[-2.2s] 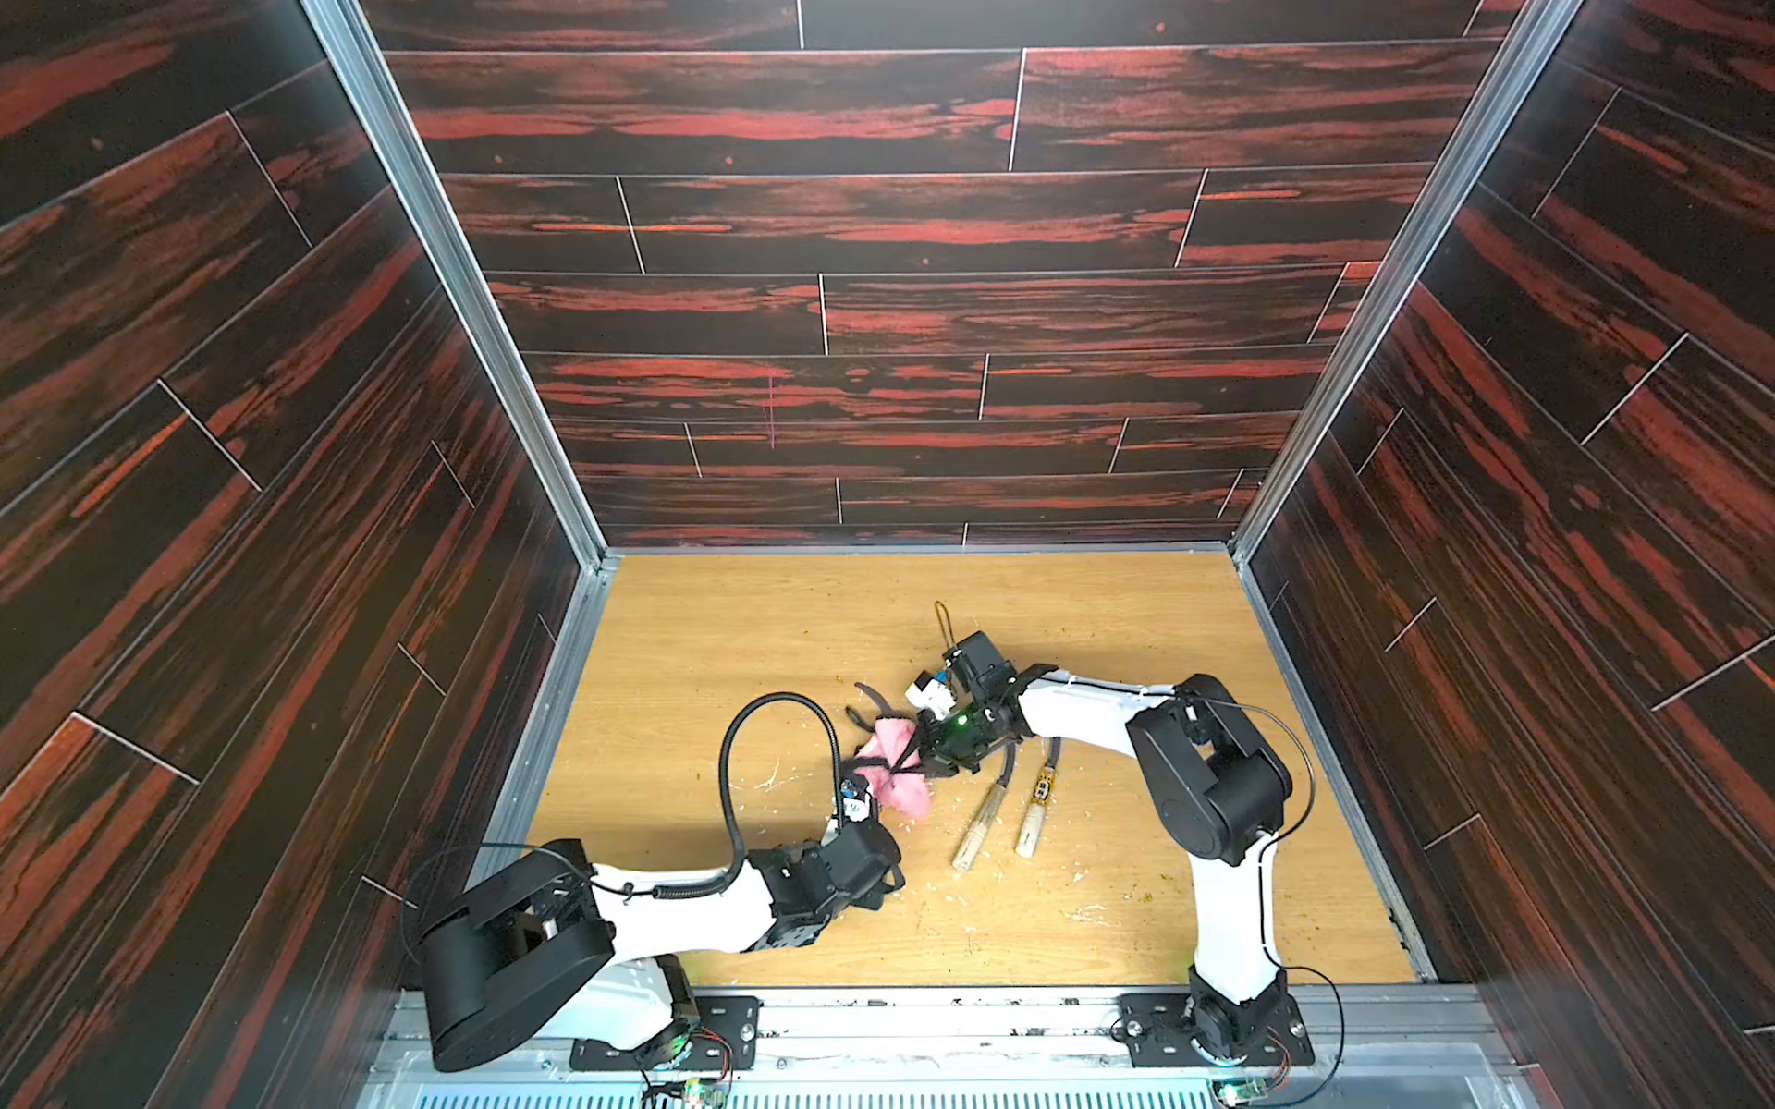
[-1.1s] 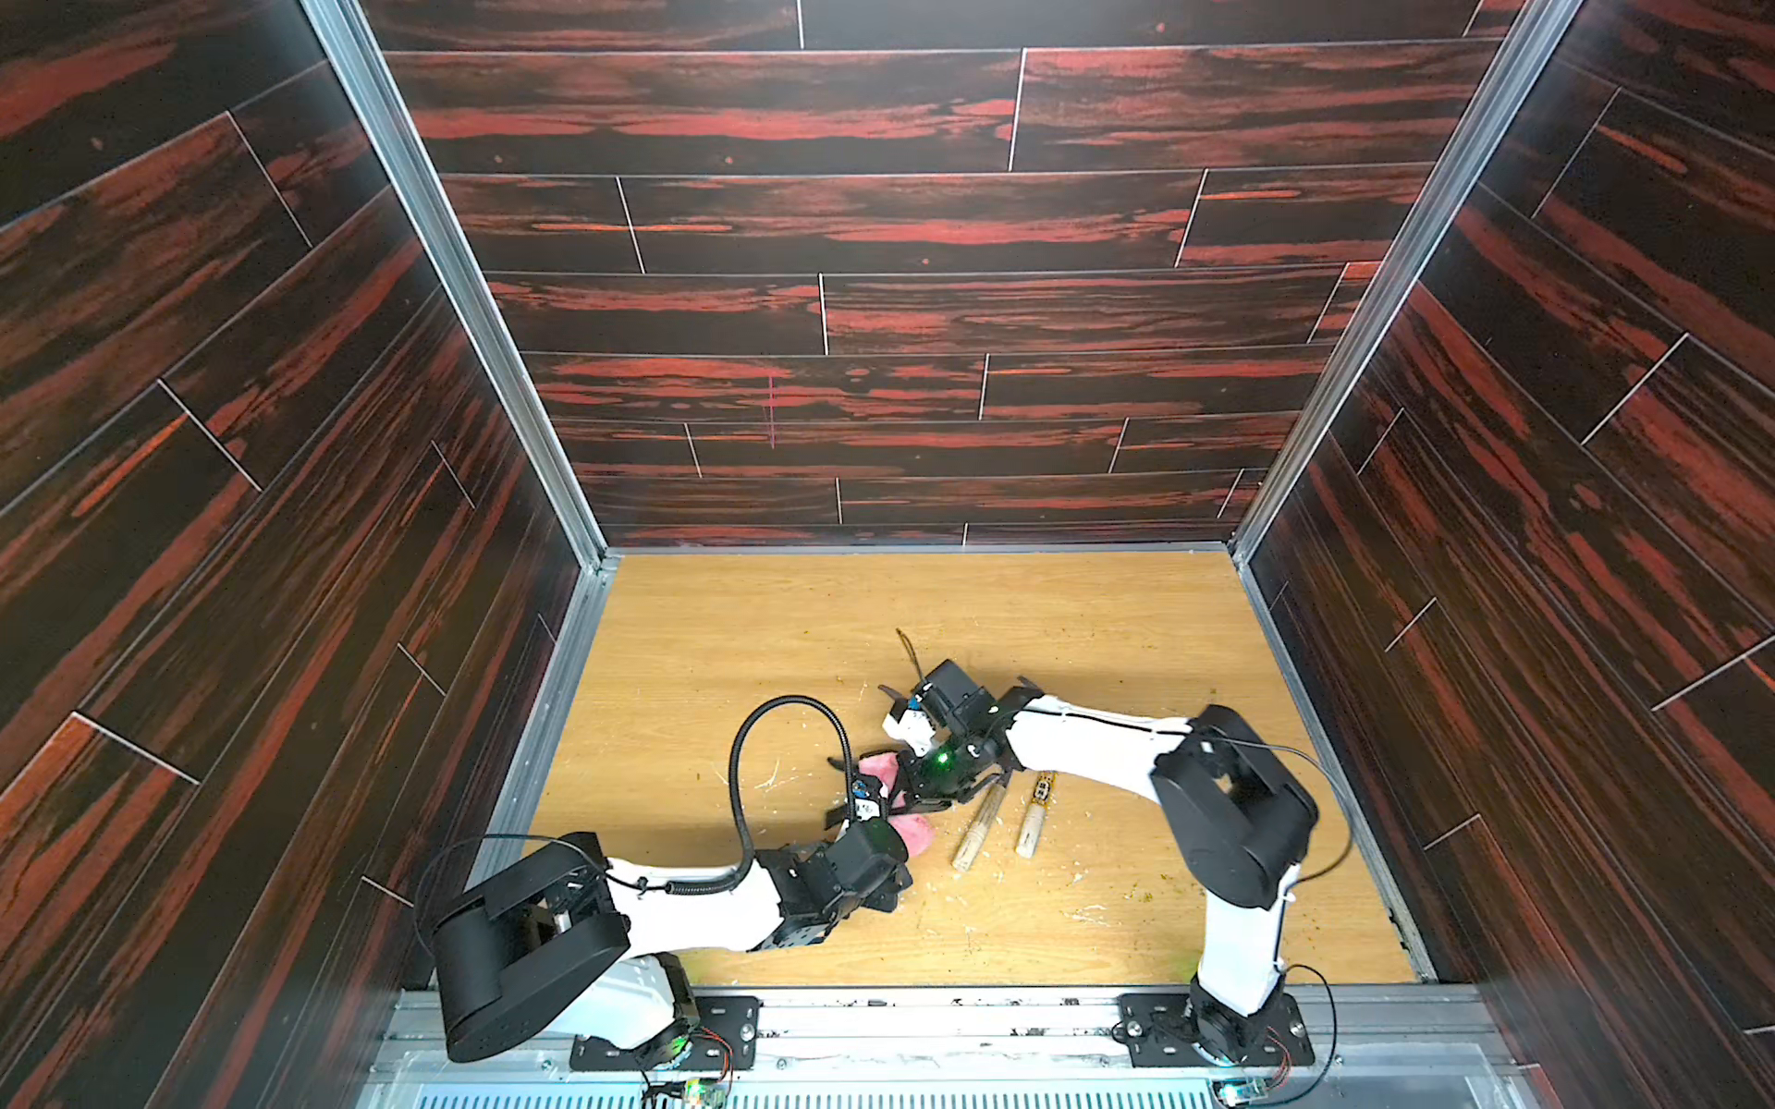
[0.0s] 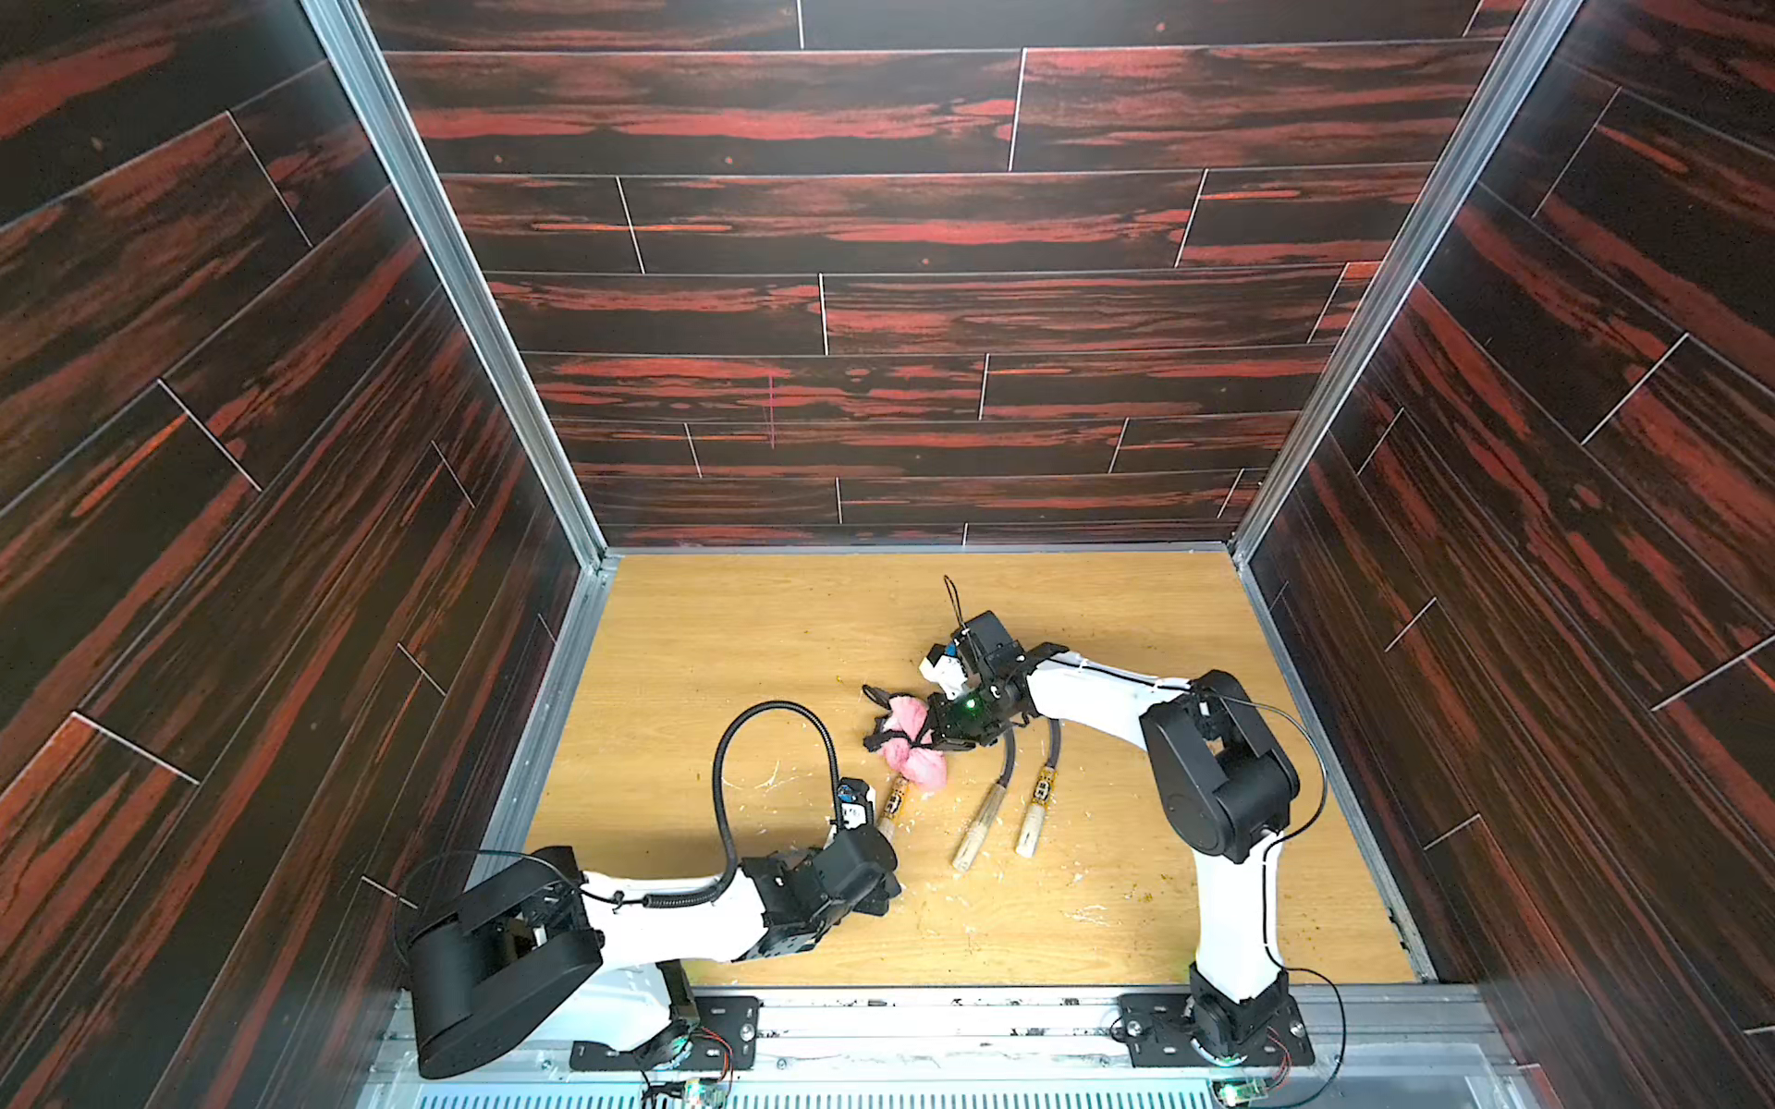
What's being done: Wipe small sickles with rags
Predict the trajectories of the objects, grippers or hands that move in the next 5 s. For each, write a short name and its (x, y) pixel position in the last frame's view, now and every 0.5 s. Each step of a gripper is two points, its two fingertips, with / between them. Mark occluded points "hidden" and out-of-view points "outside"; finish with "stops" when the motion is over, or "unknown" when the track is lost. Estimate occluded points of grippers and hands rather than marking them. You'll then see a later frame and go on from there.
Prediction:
pink rag: (910, 740) (929, 682) (926, 716) (960, 729) (987, 704) (998, 696) (973, 715) (932, 748) (913, 765) (915, 718) (932, 652)
small sickle with yellow-labeled handle: (896, 776) (896, 776) (896, 776) (896, 776) (896, 776) (899, 775) (903, 779) (906, 788) (904, 793) (910, 787) (932, 801)
left gripper: (874, 848)/(893, 857) (876, 848)/(896, 857) (876, 848)/(897, 857) (876, 840)/(907, 862) (887, 811)/(927, 826) (892, 800)/(935, 810) (892, 813)/(925, 822) (891, 833)/(910, 842) (887, 840)/(904, 848) (893, 837)/(910, 846) (913, 851)/(929, 859)
right gripper: (910, 732)/(913, 743) (924, 676)/(926, 690) (923, 710)/(925, 722) (951, 721)/(954, 732) (982, 695)/(985, 706) (993, 688)/(996, 699) (969, 707)/(972, 719) (929, 739)/(932, 753) (913, 757)/(918, 768) (918, 710)/(924, 721) (932, 643)/(935, 654)

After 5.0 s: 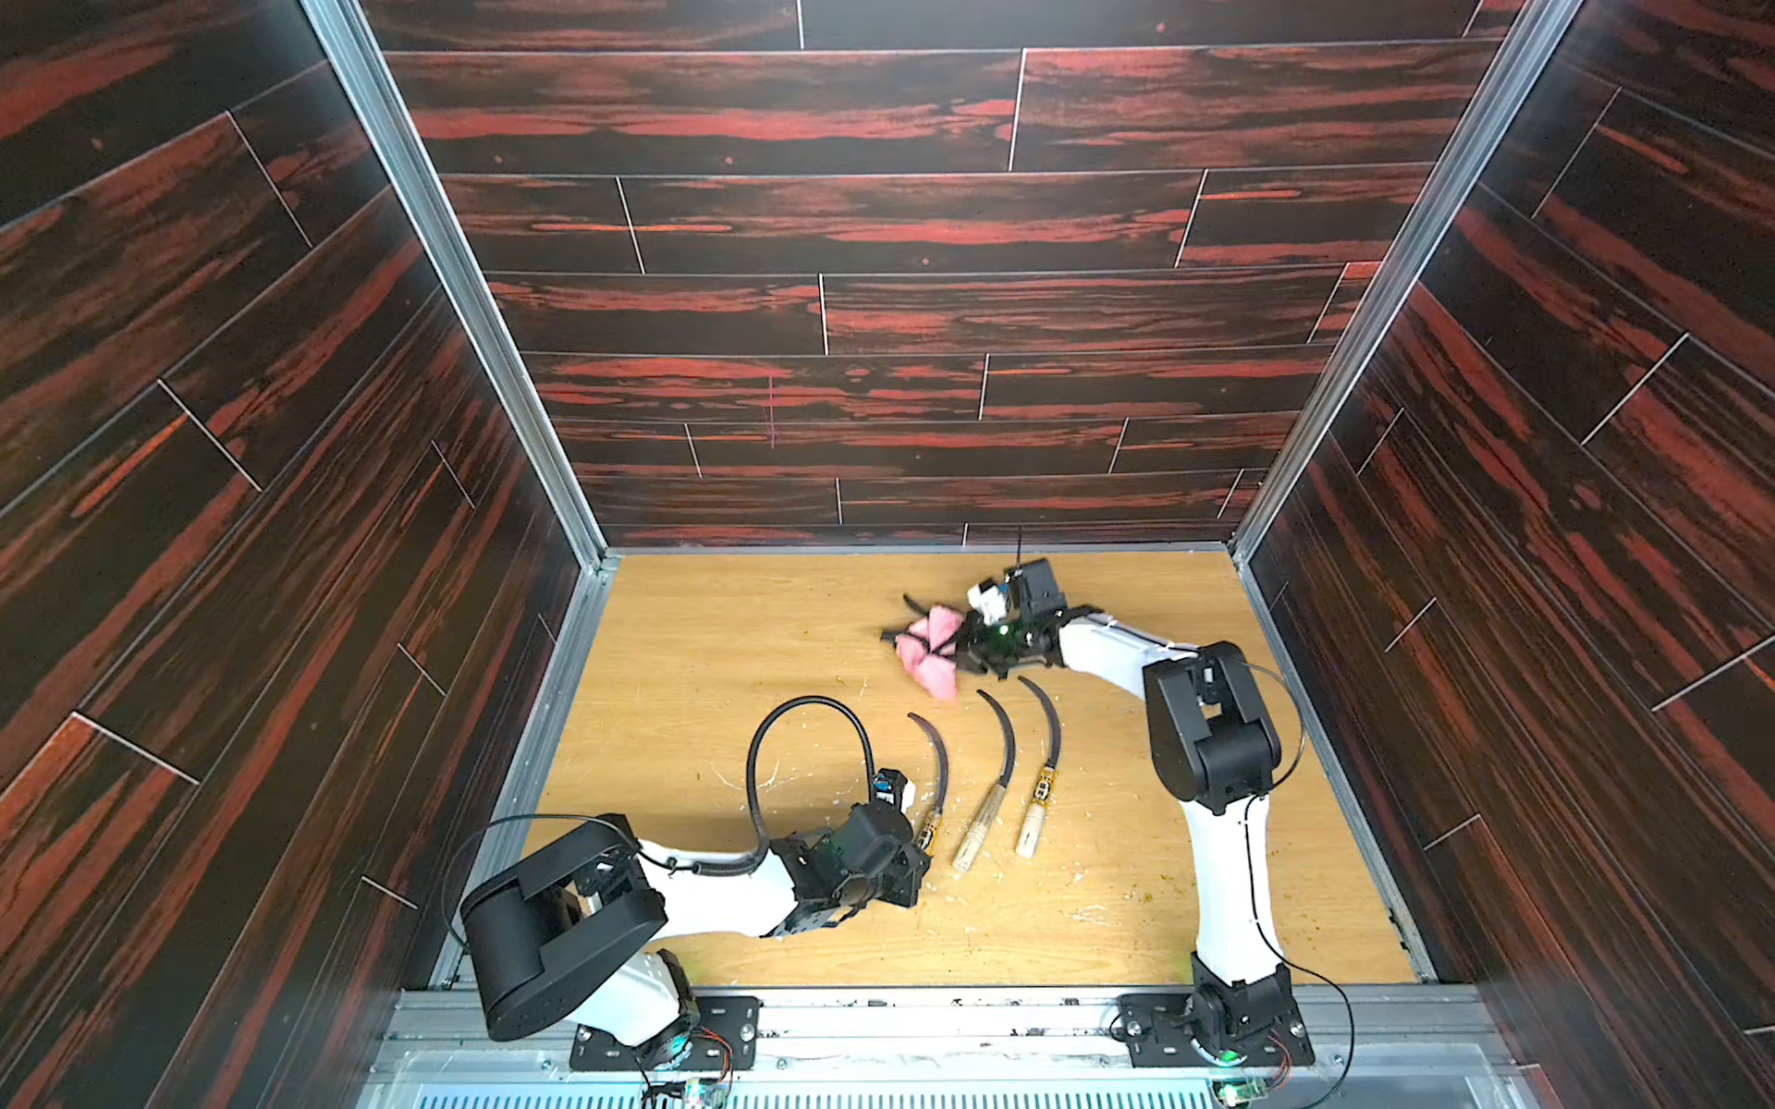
pink rag: (932, 652) (957, 690) (941, 753) (929, 728) (931, 702) (944, 693) (944, 693) (928, 707) (911, 721) (921, 681) (950, 630)
right gripper: (932, 643)/(935, 654) (957, 685)/(960, 696) (941, 746)/(944, 757) (931, 721)/(934, 732) (932, 694)/(935, 705) (943, 687)/(945, 698) (943, 687)/(946, 698) (929, 699)/(933, 710) (915, 711)/(920, 722) (923, 670)/(927, 681) (948, 622)/(951, 633)

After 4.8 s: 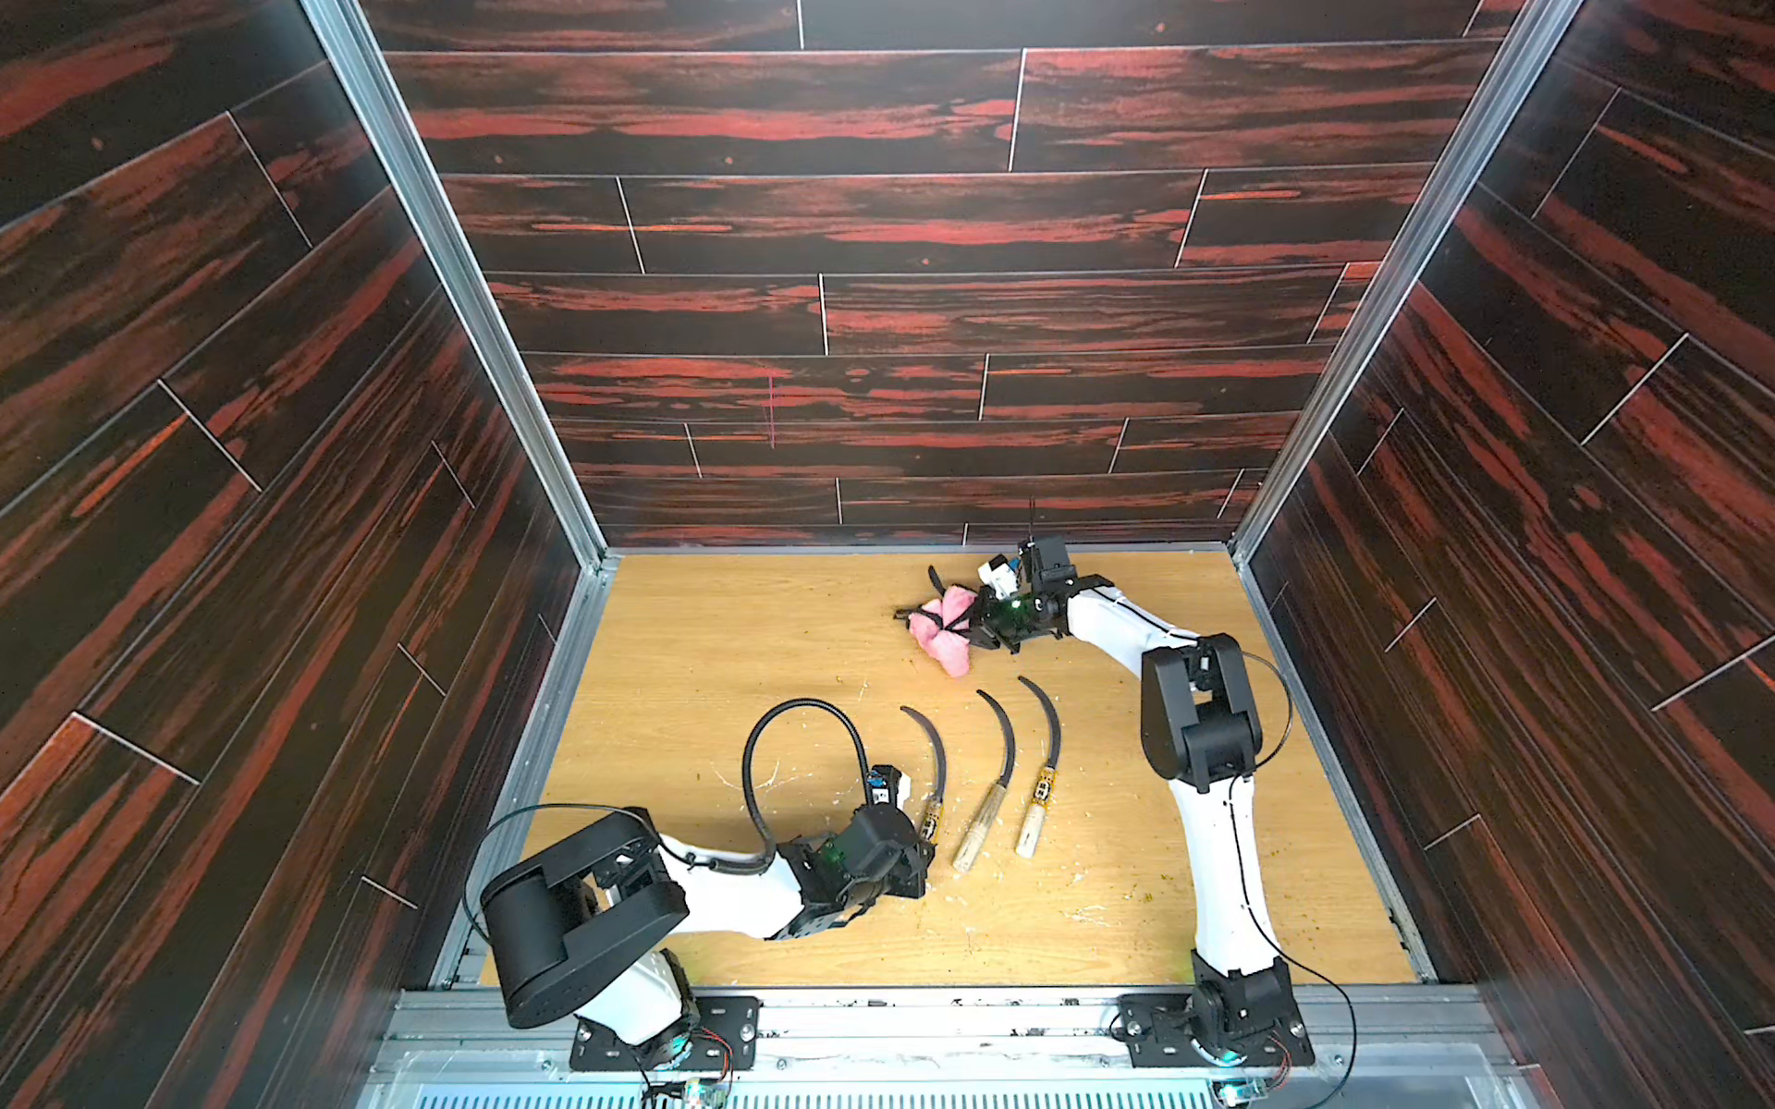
pink rag: (943, 629) (960, 632) (991, 649) (1012, 660) (1019, 660) (998, 624) (964, 615) (926, 635) (929, 660) stops
small sickle with yellow-labeled handle: (932, 793) (924, 796) (918, 799) (906, 774) (881, 707) (903, 682) (916, 659) (904, 640) (893, 638) stops
left gripper: (915, 846)/(932, 854) (913, 840)/(940, 854) (906, 844)/(951, 845) (896, 820)/(943, 819) (882, 756)/(908, 765) (906, 719)/(926, 725) (921, 693)/(939, 698) (907, 674)/(924, 676) (896, 668)/(913, 671) (888, 659)/(905, 663) (885, 655)/(902, 661)
right gripper: (943, 618)/(946, 629) (957, 627)/(960, 638) (986, 644)/(989, 655) (1007, 654)/(1010, 665) (1014, 654)/(1016, 665) (993, 619)/(996, 630) (956, 612)/(959, 623) (921, 635)/(924, 646) (915, 654)/(918, 665) stops

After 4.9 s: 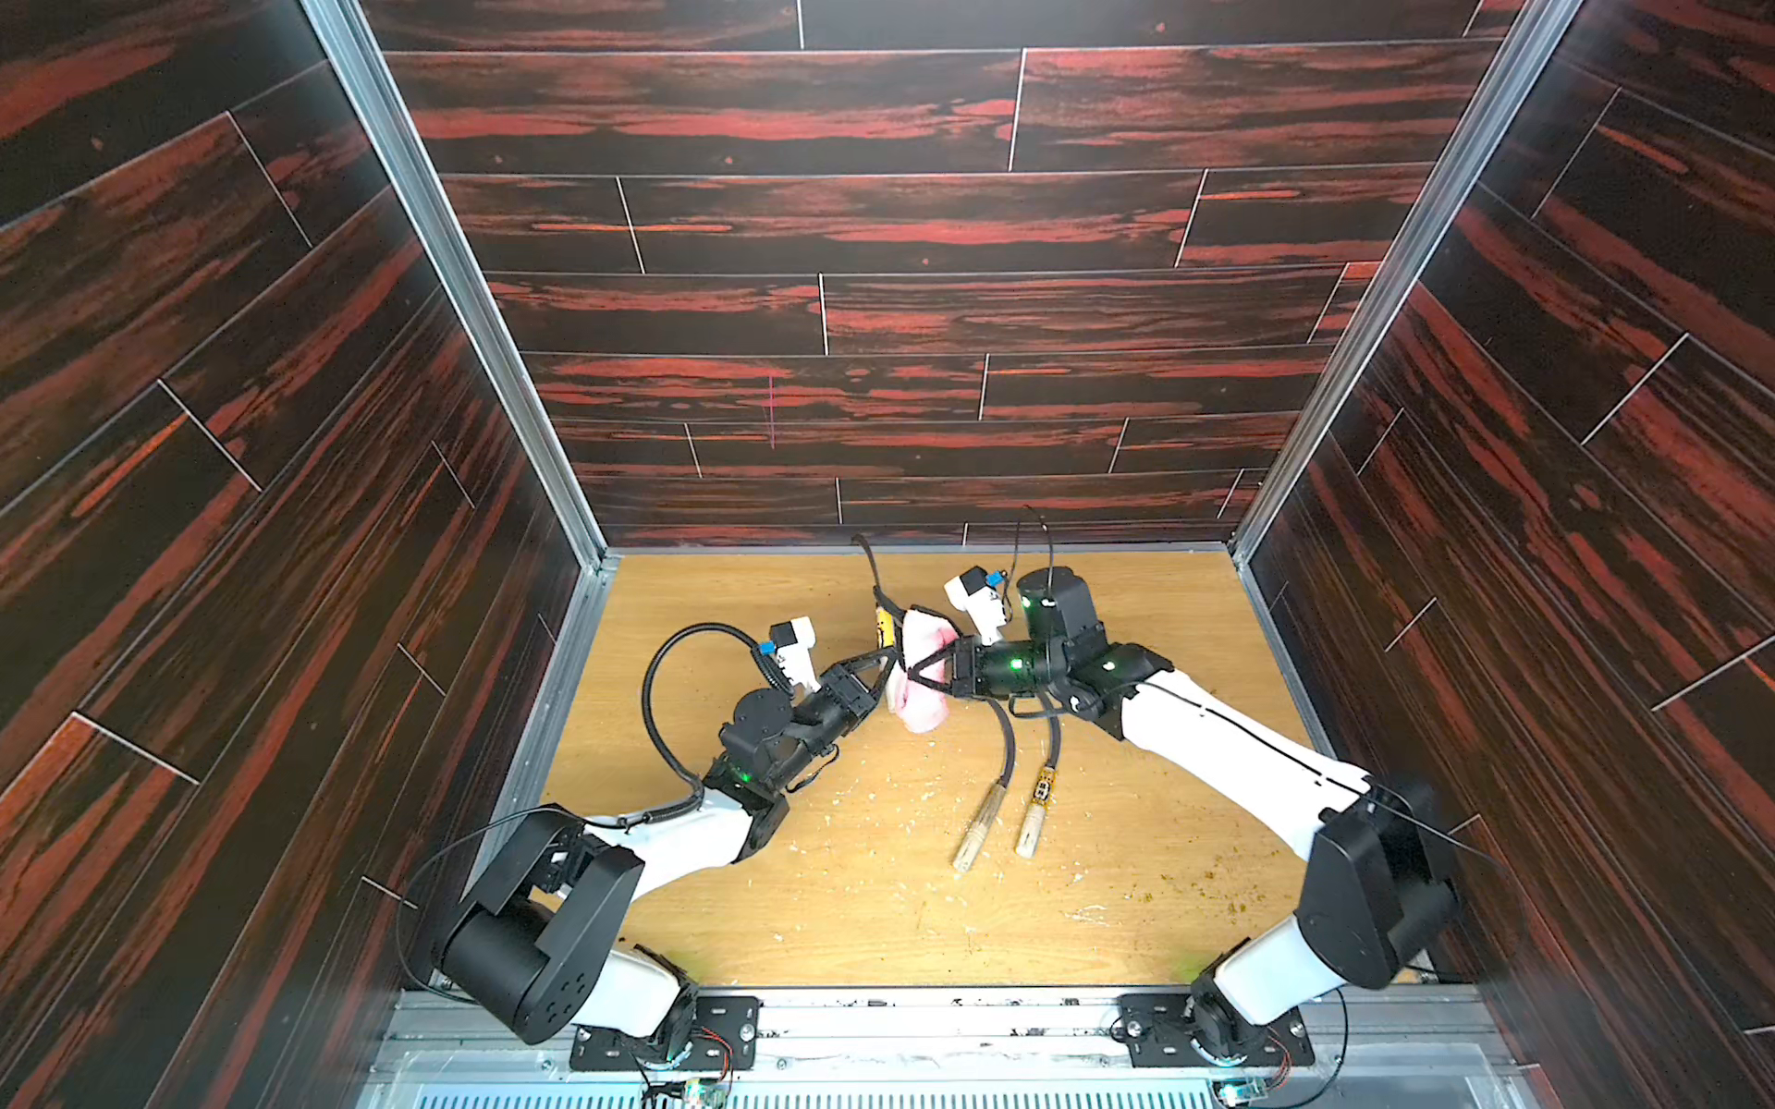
pink rag: (924, 668) (914, 636) (916, 614) (959, 631) (946, 693) (932, 679) (915, 643) (928, 604) (943, 663) (959, 668) (975, 673)
small sickle with yellow-labeled handle: (885, 627) (892, 644) (899, 657) (899, 659) (893, 649) (887, 646) (885, 643) (895, 667) (882, 707) (863, 741) (844, 774)
left gripper: (882, 652)/(899, 657) (897, 670)/(914, 676) (909, 686)/(926, 692) (905, 692)/(922, 697) (899, 679)/(918, 682) (896, 674)/(913, 679) (893, 674)/(910, 679) (898, 697)/(917, 705) (874, 735)/(893, 743) (855, 770)/(874, 777) (836, 804)/(856, 810)
right gripper: (907, 665)/(910, 676) (902, 633)/(905, 644) (907, 610)/(910, 621) (951, 626)/(954, 637) (935, 688)/(937, 699) (918, 674)/(921, 685) (904, 643)/(907, 654) (917, 602)/(920, 613) (935, 657)/(937, 668) (951, 662)/(954, 674) (967, 668)/(970, 679)

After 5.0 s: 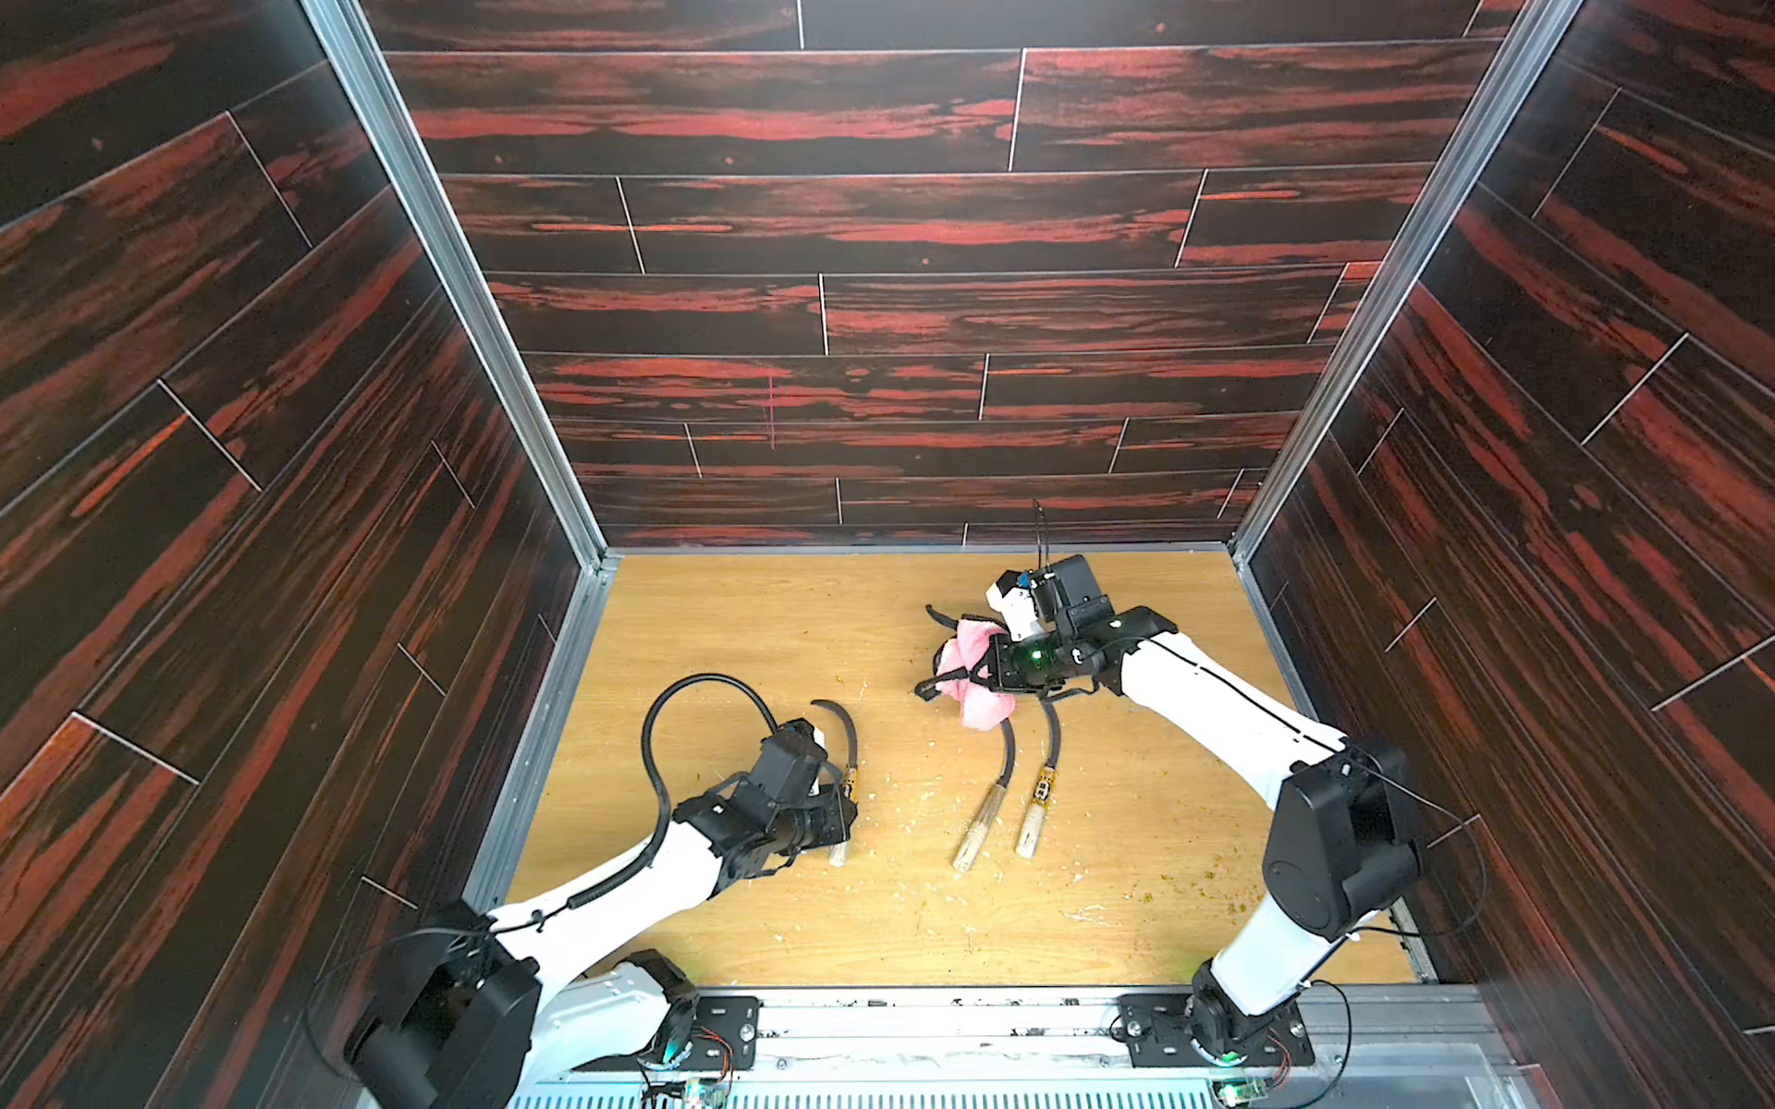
pink rag: (976, 674) (959, 711) (954, 736) (950, 731) (945, 732) (943, 757) stops
small sickle with yellow-labeled handle: (843, 776) (843, 776) (847, 769) (852, 758) (854, 750) (858, 737) (862, 726) (864, 716) (865, 710) stops
left gripper: (835, 807)/(854, 812) (835, 807)/(854, 812) (840, 798)/(860, 803) (847, 786)/(866, 791) (849, 778)/(870, 784) (851, 765)/(873, 771) (855, 754)/(877, 760) (861, 746)/(883, 753) stops
right gripper: (968, 668)/(971, 679) (950, 704)/(953, 715) (944, 725)/(949, 737) (939, 720)/(945, 733) (932, 719)/(939, 735) (925, 738)/(936, 776) (916, 716)/(925, 761) (892, 696)/(897, 736) (871, 694)/(874, 727) (859, 697)/(862, 719) (856, 700)/(861, 714)

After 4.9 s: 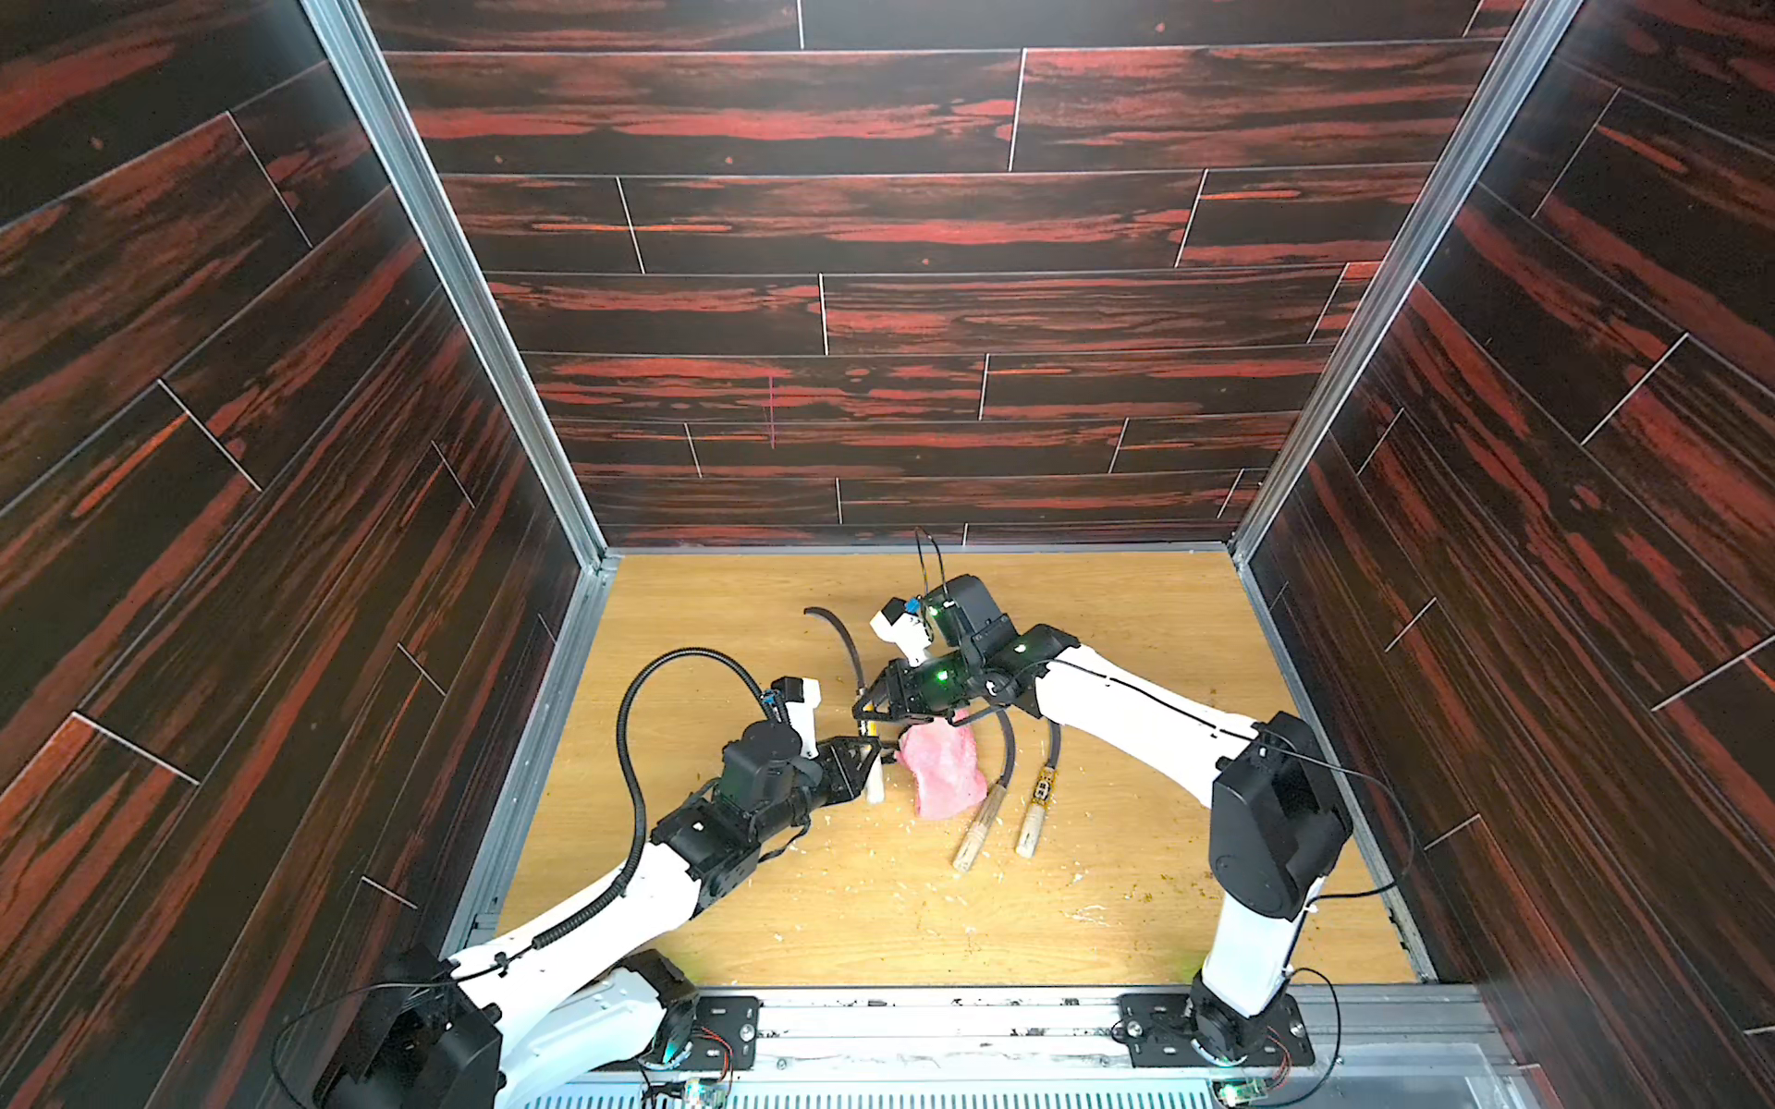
pink rag: (943, 771) (943, 771) (943, 771) (943, 771) (943, 771) (943, 771) (937, 767) (935, 743) (942, 661) (916, 628) (885, 627)
small sickle with yellow-labeled handle: (860, 701) (856, 695) (852, 688) (843, 695) (831, 704) (820, 713) (820, 710) (826, 701) (851, 682) (871, 665) (876, 660)
left gripper: (860, 737)/(890, 746) (857, 735)/(892, 745) (855, 732)/(893, 743) (846, 740)/(883, 749) (836, 750)/(870, 756) (826, 760)/(857, 764) (827, 760)/(858, 760) (835, 753)/(867, 749) (860, 731)/(890, 727) (878, 717)/(907, 715) (885, 715)/(915, 715)
right gripper: (857, 701)/(862, 715) (853, 696)/(859, 710) (849, 691)/(855, 705) (864, 699)/(871, 720) (884, 710)/(893, 741) (903, 721)/(914, 761) (907, 732)/(918, 762) (914, 724)/(924, 743) (935, 659)/(941, 675) (913, 630)/(919, 647) (885, 627)/(890, 643)

